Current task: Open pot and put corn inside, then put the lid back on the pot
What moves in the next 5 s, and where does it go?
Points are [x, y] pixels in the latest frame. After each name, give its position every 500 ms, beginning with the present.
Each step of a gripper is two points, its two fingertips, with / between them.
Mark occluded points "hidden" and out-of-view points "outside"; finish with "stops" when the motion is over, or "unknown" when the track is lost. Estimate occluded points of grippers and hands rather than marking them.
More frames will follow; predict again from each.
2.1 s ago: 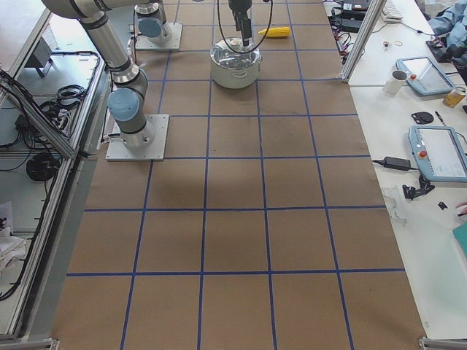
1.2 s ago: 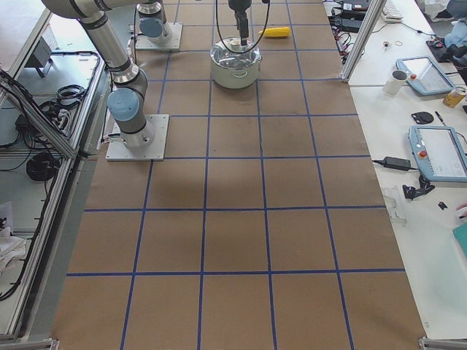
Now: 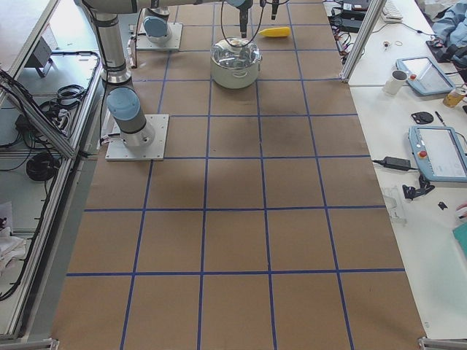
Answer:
yellow corn cob: [275, 32] [275, 32] [275, 30] [274, 23] [273, 16] [271, 9] [267, 1] [261, 5] [255, 9] [249, 13] [239, 33]
glass pot lid: [236, 53] [236, 53] [236, 53] [236, 53] [236, 53] [235, 53] [235, 52] [241, 57] [248, 62] [255, 68] [255, 82]
robot's left gripper: [273, 13]/[272, 21] [271, 22]/[271, 30] [270, 28]/[271, 36] [269, 33]/[270, 37] [267, 21]/[269, 25] [264, 12]/[265, 14] [260, 4]/[261, 7] [257, 3]/[259, 6] [256, 6]/[257, 8] [250, 16]/[252, 19] [235, 35]/[236, 38]
robot's right gripper: [245, 25]/[244, 38] [238, 35]/[237, 46] [237, 38]/[235, 50] [236, 40]/[235, 51] [236, 40]/[235, 52] [235, 44]/[235, 52] [235, 44]/[235, 51] [237, 40]/[237, 47] [246, 36]/[246, 43] [255, 54]/[257, 62] [255, 69]/[258, 77]

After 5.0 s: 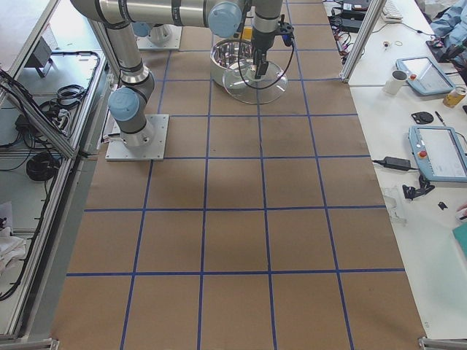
yellow corn cob: [239, 33] [235, 42] [235, 48] [235, 54] [236, 60] stops
glass pot lid: [255, 82] [255, 83] [255, 83] [255, 82] [254, 79] [249, 63] [243, 51] [238, 44] [237, 46] [236, 48] [235, 50]
robot's left gripper: [236, 33]/[237, 37] [230, 44]/[230, 48] [230, 49]/[231, 53] [229, 44]/[232, 54] [241, 29]/[243, 38] [257, 2]/[257, 11] outside outside outside outside outside
robot's right gripper: [256, 68]/[258, 77] [255, 71]/[257, 80] [255, 71]/[257, 80] [255, 70]/[257, 79] [255, 68]/[257, 76] [251, 52]/[252, 60] [243, 36]/[244, 43] [238, 35]/[238, 41] [237, 37]/[237, 44] [236, 40]/[236, 47] [235, 41]/[235, 48]

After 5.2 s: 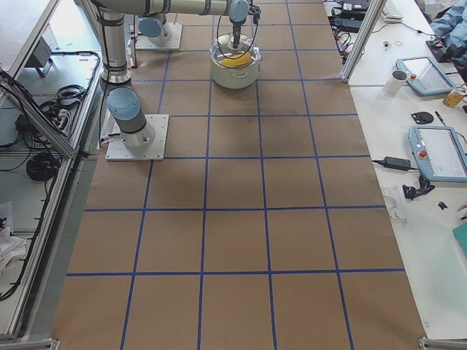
robot's right gripper: [235, 42]/[235, 48] [235, 43]/[235, 49] [235, 43]/[235, 50] [237, 44]/[237, 51] [240, 42]/[240, 50] [251, 34]/[253, 47] [243, 30]/[250, 44] stops

